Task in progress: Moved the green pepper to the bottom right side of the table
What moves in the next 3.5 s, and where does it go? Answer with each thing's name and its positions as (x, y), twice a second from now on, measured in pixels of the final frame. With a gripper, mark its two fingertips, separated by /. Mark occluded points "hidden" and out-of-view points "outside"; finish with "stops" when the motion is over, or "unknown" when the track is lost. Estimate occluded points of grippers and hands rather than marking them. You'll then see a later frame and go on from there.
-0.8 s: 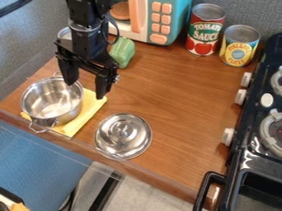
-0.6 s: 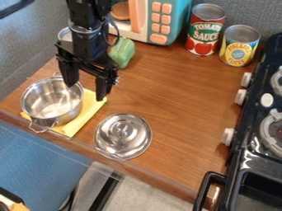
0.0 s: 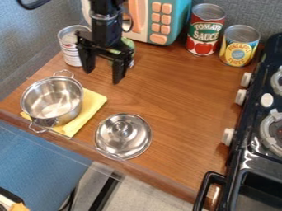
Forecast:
green pepper: (122, 52) (122, 52) (120, 52) (117, 53) (127, 51) (150, 101) (167, 135) (173, 144)
black robot gripper: (88, 73)/(116, 84) (96, 57)/(122, 66) (101, 51)/(127, 58) (104, 58)/(127, 64) (114, 54)/(137, 62) (136, 102)/(158, 117) (150, 131)/(173, 153) (153, 132)/(179, 159)

